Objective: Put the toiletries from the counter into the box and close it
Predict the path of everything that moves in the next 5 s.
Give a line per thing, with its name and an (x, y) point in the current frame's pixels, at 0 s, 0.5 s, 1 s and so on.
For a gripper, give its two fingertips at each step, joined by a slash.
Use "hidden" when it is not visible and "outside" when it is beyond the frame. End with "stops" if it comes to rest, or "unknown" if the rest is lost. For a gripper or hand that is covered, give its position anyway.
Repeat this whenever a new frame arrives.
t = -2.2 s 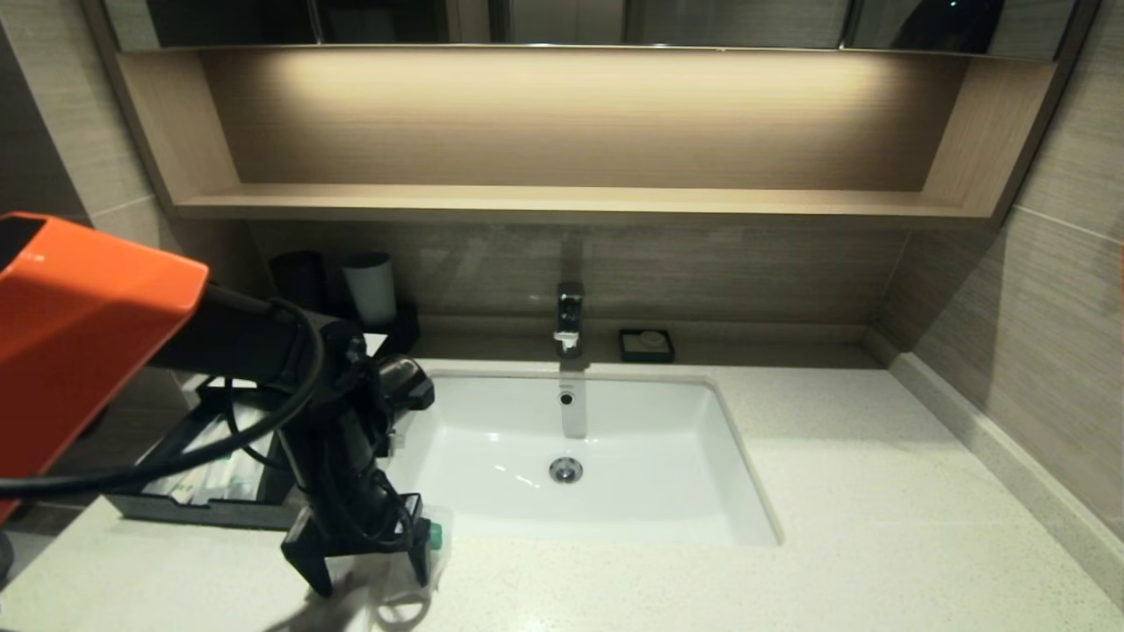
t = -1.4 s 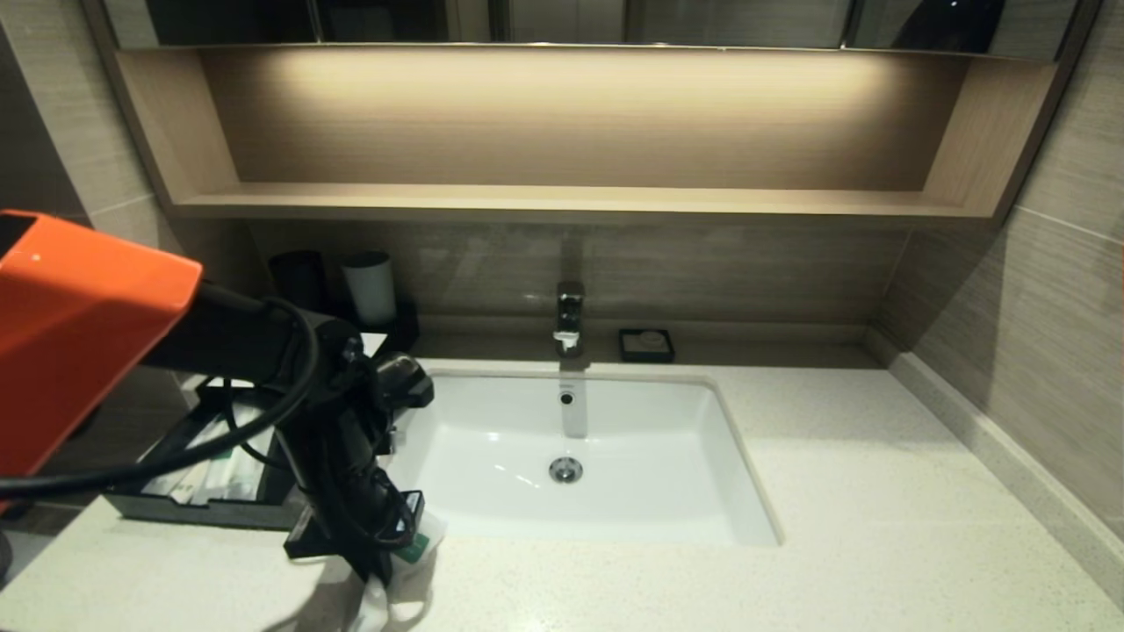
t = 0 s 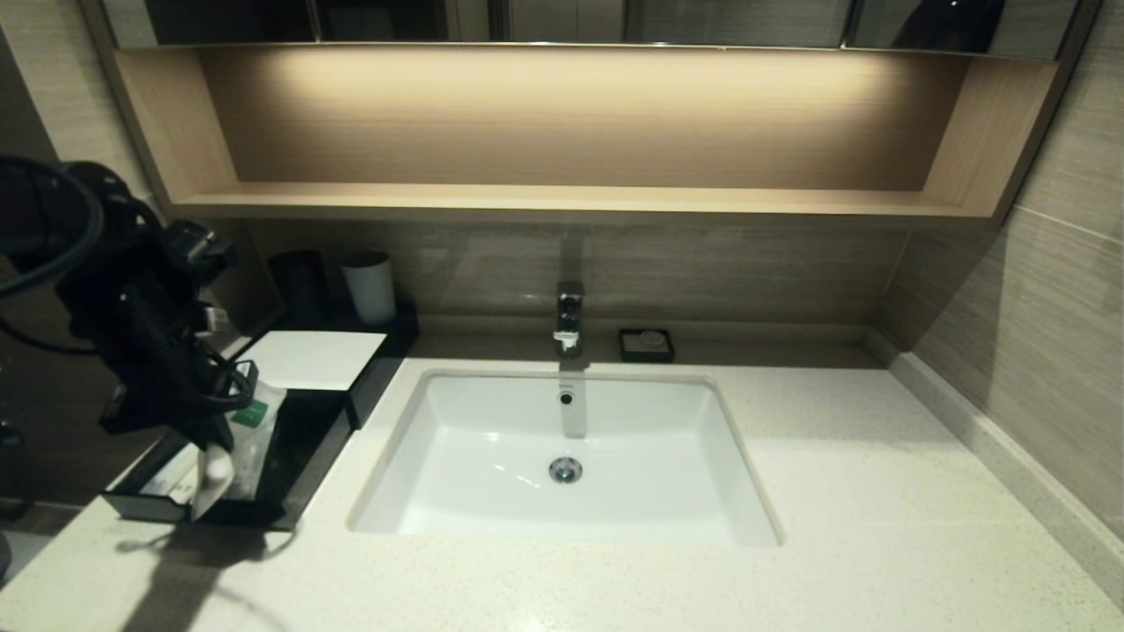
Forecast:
clear toiletry packet with green label: (237, 448) (224, 458) (216, 465) (240, 451) (252, 446) stops
robot's left gripper: (220, 451)/(223, 450) (169, 487)/(172, 486) (191, 483)/(194, 483) (230, 455)/(232, 455) (247, 448)/(249, 448) (248, 460)/(256, 459) (216, 453)/(276, 446) (173, 427)/(261, 417) (89, 468)/(126, 464) (51, 512)/(54, 511) (108, 513)/(111, 512)

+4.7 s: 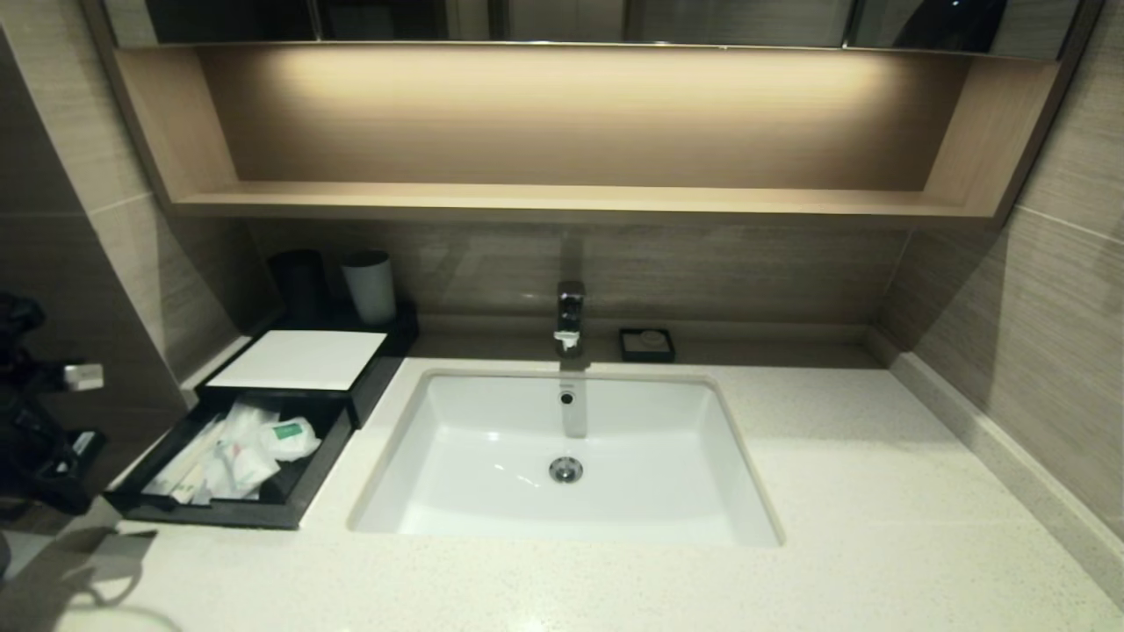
clear toiletry packet with green label: (258, 451) (258, 451) (258, 451) (265, 444) (276, 429) (286, 414) hidden hidden hidden hidden hidden
black box drawer: (237, 456) (237, 456) (237, 456) (243, 448) (262, 425) (278, 403) (293, 384) stops
robot's left gripper: (80, 513)/(83, 513) (115, 515)/(118, 514) (111, 534)/(114, 534) (140, 515)/(142, 515) (176, 472)/(178, 472) (190, 439)/(192, 439) (206, 417)/(208, 417) (212, 404)/(214, 404) (205, 387)/(207, 387) (98, 419)/(102, 419) outside

